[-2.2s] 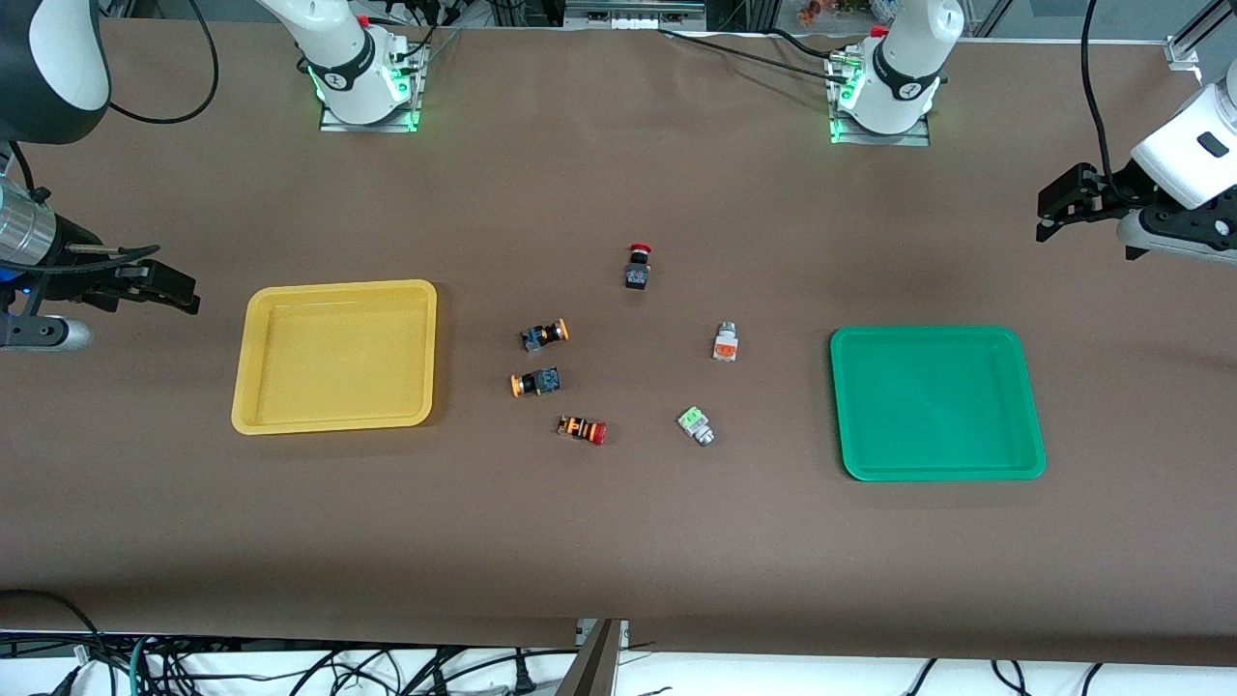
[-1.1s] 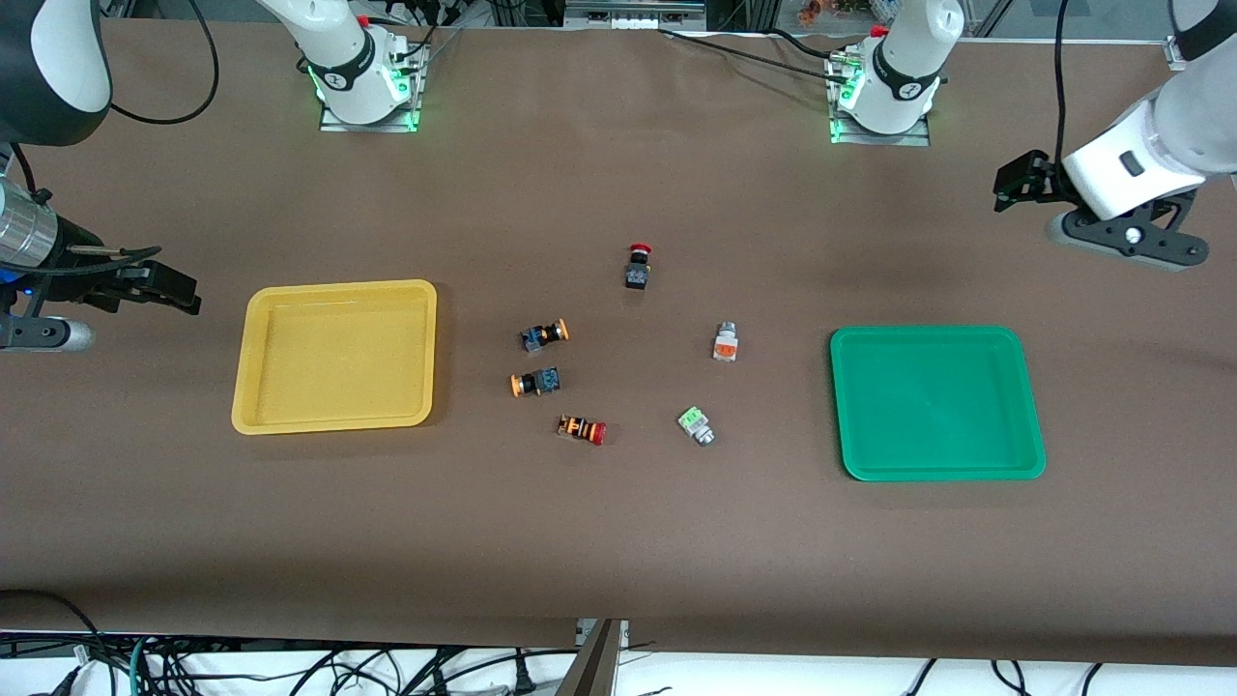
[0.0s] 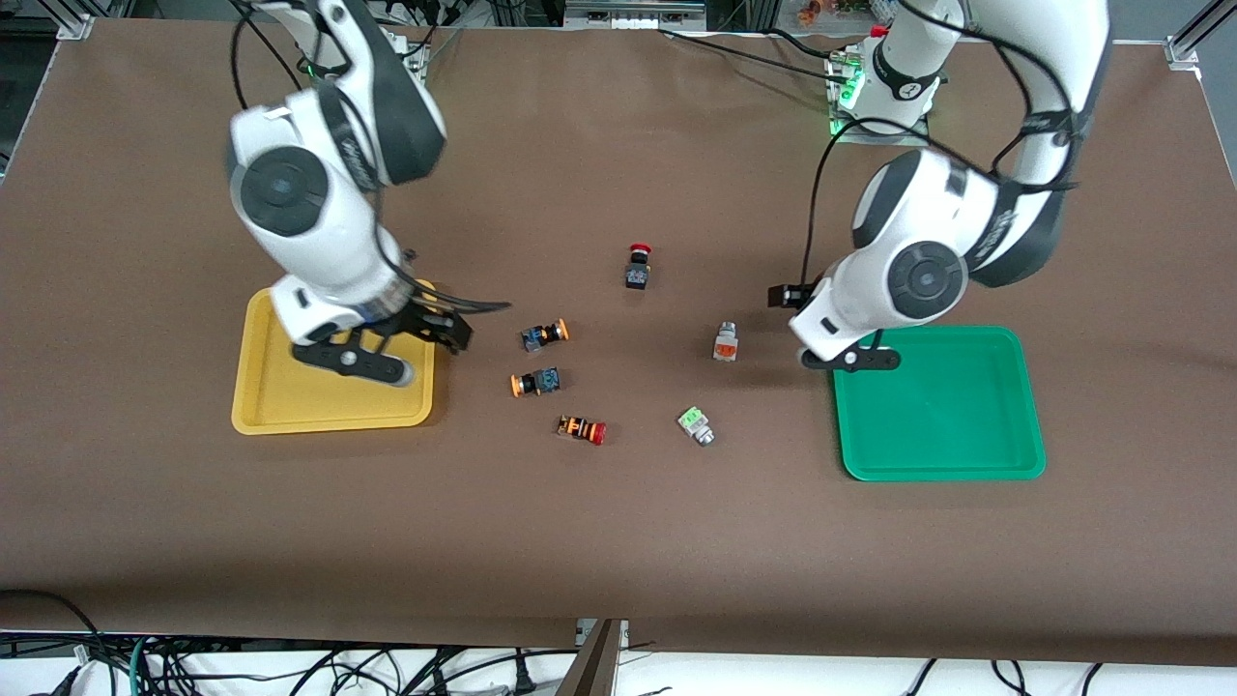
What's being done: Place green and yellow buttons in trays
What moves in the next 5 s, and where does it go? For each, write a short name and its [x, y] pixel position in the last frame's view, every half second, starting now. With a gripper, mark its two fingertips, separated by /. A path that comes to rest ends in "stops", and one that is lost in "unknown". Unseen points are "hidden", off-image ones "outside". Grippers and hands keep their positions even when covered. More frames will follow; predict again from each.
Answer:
yellow-capped black button: [545, 334] [545, 334] [545, 334] [545, 334] hidden hidden hidden hidden [501, 334] [414, 333] [340, 334]
white and orange button: [725, 342] hidden hidden hidden hidden hidden hidden hidden [879, 389] hidden hidden
robot's left gripper: [784, 298]/[842, 299] [733, 331]/[785, 332] [706, 342]/[754, 344] [706, 343]/[735, 343] [723, 348]/[745, 348] [835, 352]/[860, 355] [903, 366]/[925, 376] [875, 371]/[896, 381] [868, 382]/[917, 407] [811, 395]/[867, 396] [712, 437]/[756, 407]
robot's right gripper: [387, 332]/[449, 347] [493, 359]/[539, 389] [513, 353]/[540, 397] [519, 349]/[532, 396] [537, 326]/[550, 372] [538, 310]/[551, 353] [547, 310]/[558, 341] [552, 323]/[558, 338] [513, 308]/[524, 323] [425, 302]/[444, 309] [336, 319]/[355, 320]

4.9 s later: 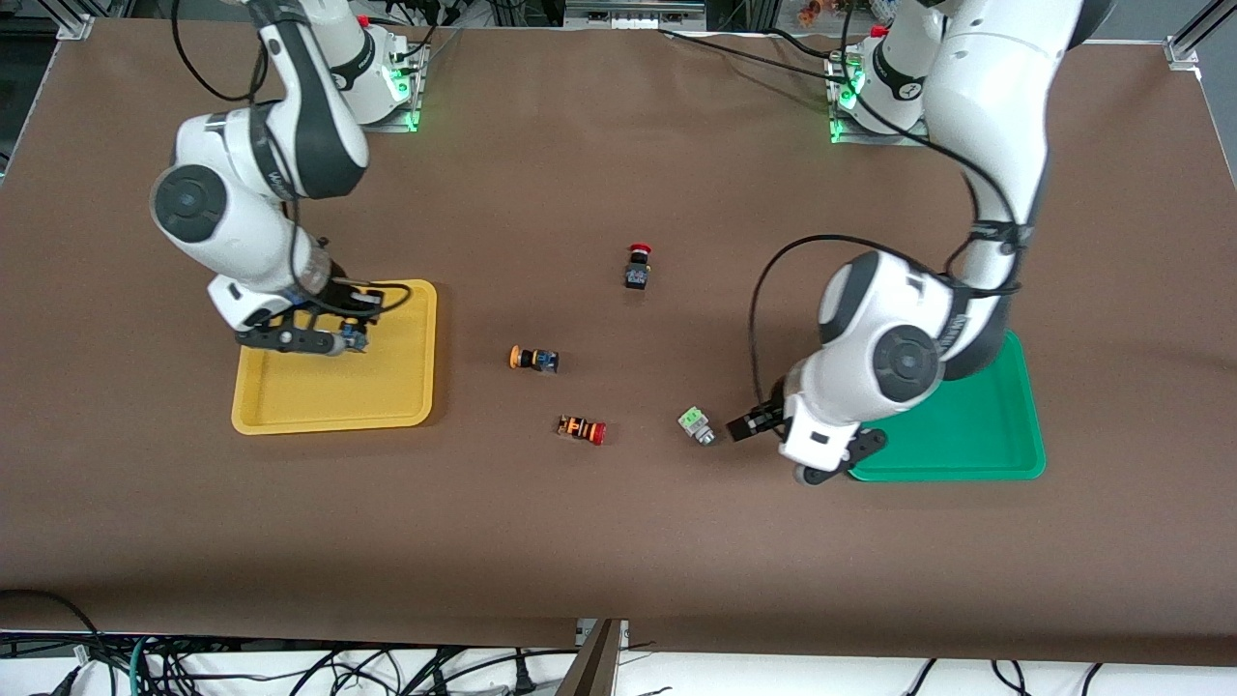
yellow-capped black button: [352, 333] [318, 337] [297, 342] [291, 347] stops
white and green button: [696, 425] [696, 425] hidden hidden hidden hidden hidden hidden [930, 392] stops
robot's left gripper: [740, 425]/[789, 402] [690, 434]/[731, 405] [671, 430]/[711, 406] [685, 430]/[703, 420] [749, 420]/[771, 410] [873, 391]/[899, 389] [938, 384]/[961, 393] [918, 383]/[952, 401] [964, 359]/[1027, 384] [1035, 247]/[1119, 267] [1064, 217]/[1145, 223]
robot's right gripper: [355, 316]/[375, 319] [324, 326]/[343, 327] [293, 331]/[311, 330] [287, 339]/[306, 338] [265, 340]/[303, 338] [268, 339]/[311, 340] [314, 339]/[356, 346] [416, 342]/[455, 361] [462, 350]/[485, 385] [517, 355]/[528, 395] [526, 353]/[531, 394]

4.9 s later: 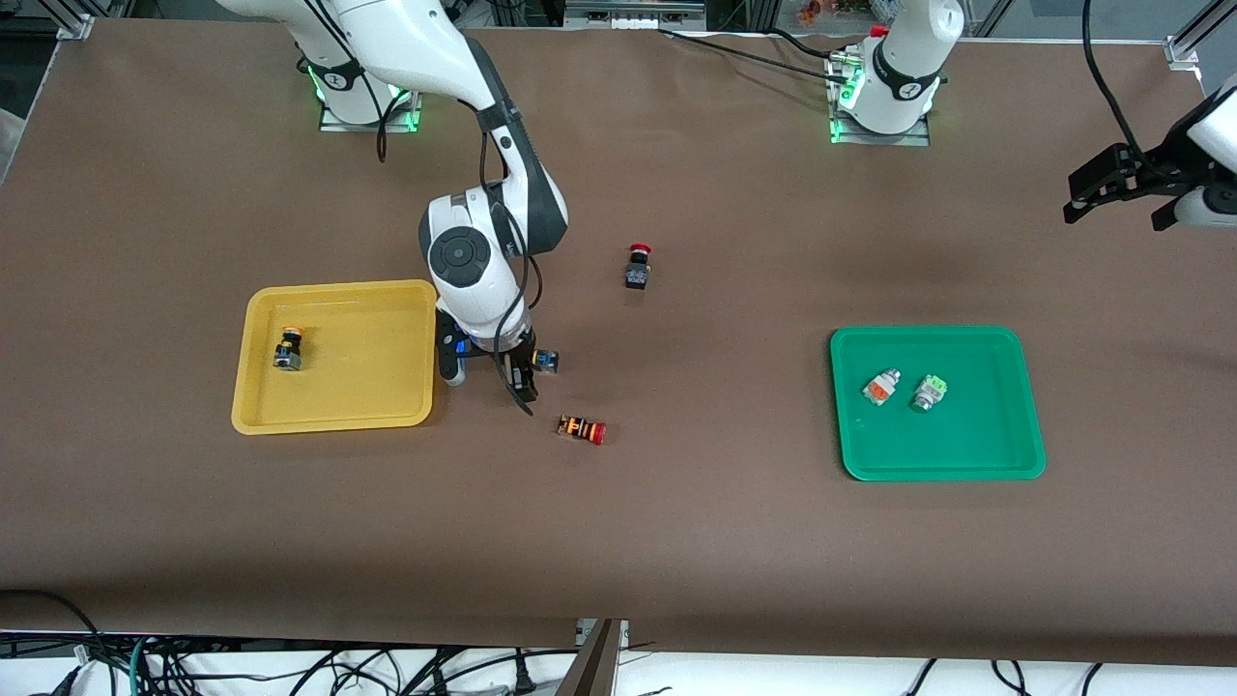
yellow-capped black button: [534, 360] [534, 360] [534, 362] [516, 361] [444, 340] [362, 347] [335, 347] [351, 366] stops
robot's left gripper: [1069, 215]/[1150, 221] [1042, 218]/[1126, 224] stops
robot's right gripper: [526, 353]/[531, 394] [535, 343]/[539, 386] [536, 347]/[540, 382] [535, 356]/[541, 374] [448, 332]/[464, 347] [354, 341]/[374, 345] [330, 347]/[350, 348] [322, 350]/[359, 350] [311, 353]/[359, 352] [219, 370]/[272, 367] [201, 375]/[261, 369]

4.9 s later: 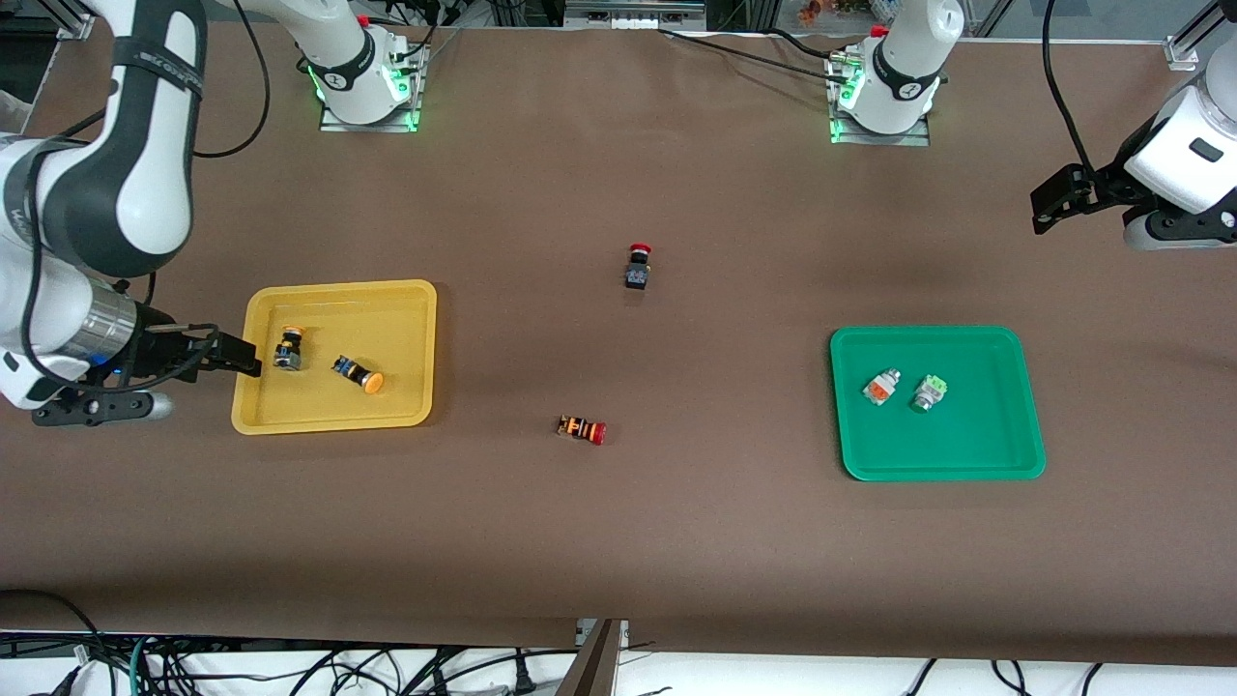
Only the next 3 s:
robot's right gripper: [199, 374]/[257, 369] [193, 375]/[258, 366] [118, 340]/[186, 333] [114, 328]/[185, 321] [118, 329]/[190, 322] [81, 307]/[158, 300] [69, 274]/[146, 267]

